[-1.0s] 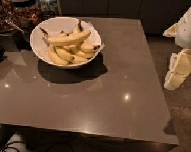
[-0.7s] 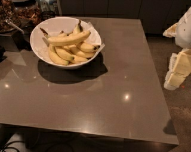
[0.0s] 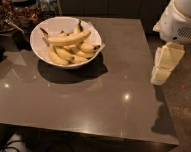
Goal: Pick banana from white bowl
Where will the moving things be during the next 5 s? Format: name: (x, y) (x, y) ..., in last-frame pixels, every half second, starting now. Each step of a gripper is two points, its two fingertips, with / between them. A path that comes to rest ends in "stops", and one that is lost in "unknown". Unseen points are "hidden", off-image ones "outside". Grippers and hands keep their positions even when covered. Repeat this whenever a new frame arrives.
robot gripper: (156, 83)/(154, 29) (144, 76)/(141, 26) (133, 70)/(128, 22) (124, 64)/(120, 18) (104, 50)/(102, 10) (92, 43)/(91, 8) (84, 41)/(83, 9) (79, 41)/(78, 13) (75, 40)/(74, 18) (71, 43)/(71, 23) (70, 45)/(69, 27)

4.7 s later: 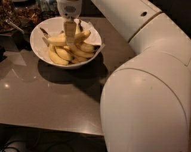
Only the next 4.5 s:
yellow banana: (67, 39) (67, 39) (66, 38) (65, 37) (63, 32) (61, 28) (61, 27) (62, 29) (64, 35) (64, 39)
robot gripper: (70, 45)/(69, 24) (70, 45)/(69, 28) (70, 45)/(69, 31) (70, 44)/(69, 33) (68, 40)/(68, 29) (67, 36)/(66, 25) (68, 36)/(67, 25) (69, 38)/(69, 26) (70, 45)/(70, 32) (70, 50)/(70, 37)

